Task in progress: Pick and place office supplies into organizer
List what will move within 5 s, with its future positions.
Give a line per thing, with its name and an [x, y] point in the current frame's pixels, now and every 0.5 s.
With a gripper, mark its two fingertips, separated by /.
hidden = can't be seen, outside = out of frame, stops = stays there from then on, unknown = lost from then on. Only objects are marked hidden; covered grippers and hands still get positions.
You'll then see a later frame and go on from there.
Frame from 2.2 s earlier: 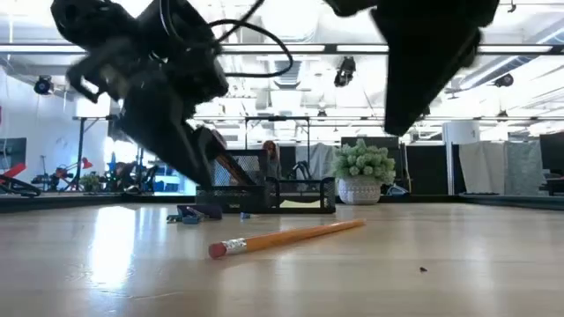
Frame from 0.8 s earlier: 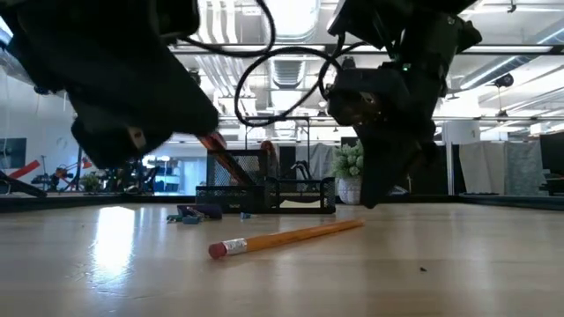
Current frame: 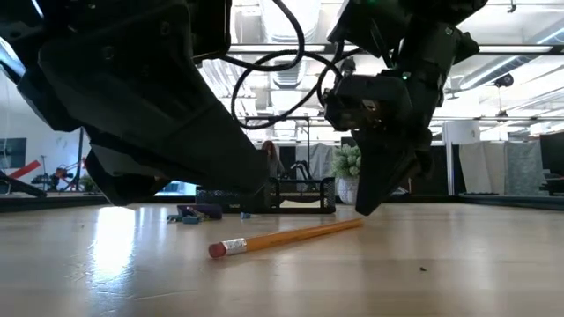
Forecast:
orange pencil: [285, 238] [294, 201] [293, 197] [304, 194] [323, 201] [355, 223] [375, 242] [335, 242] [267, 222] stops
robot's left gripper: [265, 184]/[265, 184] [262, 190]/[262, 190] [231, 159]/[232, 140] [242, 127]/[256, 100] [270, 158]/[293, 133] [255, 199]/[274, 194] [240, 200]/[255, 196] [217, 124]/[226, 112] [147, 97]/[151, 83] [169, 133]/[176, 127] [176, 146]/[176, 145]
robot's right gripper: [360, 214]/[360, 214] [352, 224]/[352, 224] [354, 226]/[354, 226] [354, 226]/[354, 226] [355, 228]/[355, 228] [357, 227]/[357, 227] [431, 232]/[431, 232] [347, 303]/[347, 303] [285, 191]/[285, 191] [371, 215]/[371, 215] [355, 206]/[355, 206]

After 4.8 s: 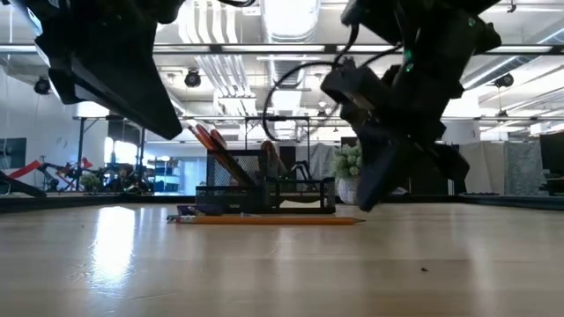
orange pencil: [268, 220] [268, 220] [268, 220] [269, 219] [270, 218] [273, 218] [277, 221] [277, 221] [278, 218] [283, 202] [282, 202]
robot's left gripper: [178, 135]/[178, 134] [169, 156]/[169, 156] [174, 152]/[174, 152] [187, 142]/[187, 142] [173, 148]/[173, 148] [166, 139]/[166, 139] [171, 142]/[171, 142] [171, 143]/[171, 143] [170, 143]/[170, 143] [175, 140]/[175, 140] [188, 126]/[189, 125]
robot's right gripper: [361, 210]/[361, 210] [358, 212]/[358, 212] [349, 209]/[349, 209] [352, 209]/[352, 209] [324, 204]/[324, 204] [354, 221]/[354, 221] [364, 204]/[364, 204] [356, 212]/[356, 212] [362, 213]/[362, 213] [364, 218]/[365, 218] [364, 221]/[364, 221]

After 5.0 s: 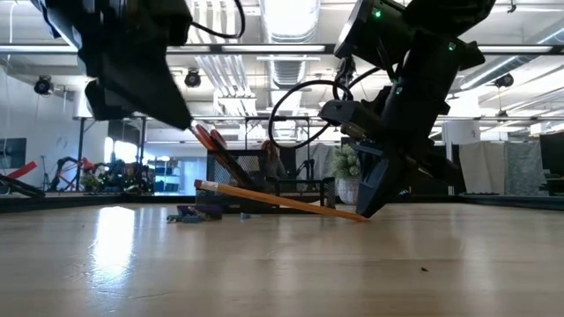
orange pencil: [282, 202] [280, 206] [279, 202] [279, 202] [279, 202] [279, 202] [273, 192] [243, 143] [213, 93] [216, 105] [220, 131]
robot's left gripper: [188, 126]/[189, 125] [197, 187]/[199, 184] [207, 168]/[209, 165] [203, 184]/[203, 183] [209, 194]/[211, 195] [209, 198]/[209, 198] [210, 191]/[210, 191] [176, 132]/[176, 132] [161, 51]/[161, 50] [172, 71]/[172, 71] [193, 94]/[193, 94]
robot's right gripper: [364, 221]/[364, 221] [364, 222]/[365, 222] [363, 222]/[363, 222] [363, 223]/[363, 223] [363, 223]/[363, 223] [363, 223]/[363, 223] [363, 223]/[363, 223] [326, 138]/[327, 139] [342, 68]/[344, 70] [362, 90]/[364, 91] [376, 115]/[378, 116]

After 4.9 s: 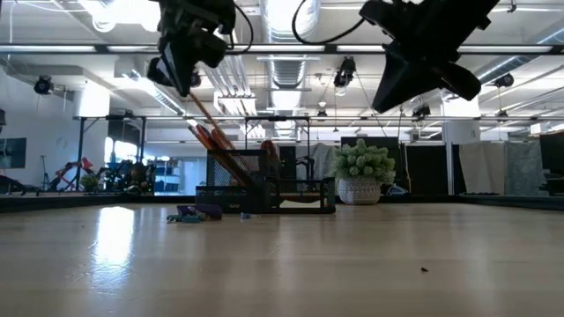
orange pencil: [218, 128] [229, 144] [236, 151] [241, 155] stops
small blue binder clip: [247, 216] [247, 216] [247, 216] [247, 216] [247, 216] [247, 216] [247, 216] [247, 216] [244, 207] [232, 166] [220, 124]
robot's left gripper: [183, 95]/[183, 95] [193, 114]/[193, 114] [202, 97]/[206, 91] [219, 18]/[223, 5] outside outside outside [115, 32]/[115, 16] [109, 44]/[109, 31] [106, 52]/[106, 39] [107, 52]/[107, 40]
robot's right gripper: [373, 109]/[375, 110] [370, 127]/[372, 128] [355, 136]/[358, 137] [344, 116]/[345, 117] [343, 112]/[343, 114] [386, 152]/[379, 153] [269, 159]/[262, 158] [231, 190]/[227, 188] [247, 214]/[242, 212] [243, 221]/[242, 219] [222, 128]/[223, 128]

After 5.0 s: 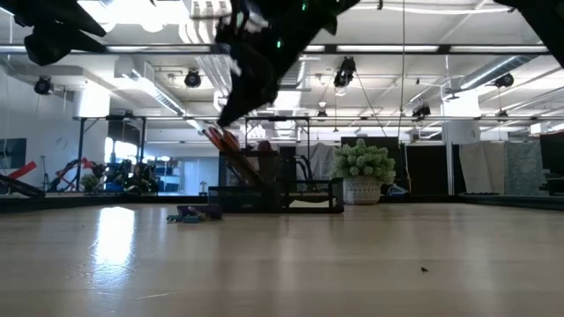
purple mini stapler: [200, 211] [200, 211] [200, 211] [200, 211] [200, 211] [200, 211] [210, 197] [254, 155] [257, 183] hidden hidden
robot's left gripper: [107, 52]/[107, 40] [107, 52]/[106, 41] [107, 62]/[107, 53] [107, 76]/[106, 69] [101, 91]/[100, 85] stops
robot's right gripper: [222, 128]/[223, 128] [235, 174]/[236, 173] [244, 177]/[252, 175] [254, 141]/[257, 147] [220, 191]/[221, 191] [212, 215]/[214, 208] [216, 215]/[216, 214] [264, 156]/[264, 156] [254, 179]/[254, 179] [257, 179]/[263, 176] [227, 174]/[225, 175]

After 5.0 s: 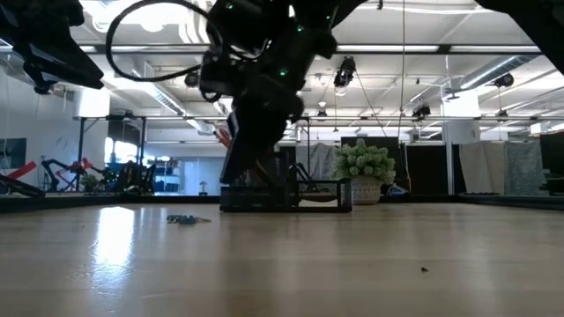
teal binder clip: [187, 220] [182, 213] [150, 221] stops
robot's right gripper: [227, 174]/[225, 175] [193, 208]/[196, 206] [188, 220]/[192, 217] [194, 220]/[195, 219] [251, 150]/[253, 150] [251, 171]/[253, 170] [253, 177]/[261, 174] [253, 169]/[264, 166] [255, 169]/[261, 162] [249, 165]/[253, 160] [251, 170]/[257, 165]

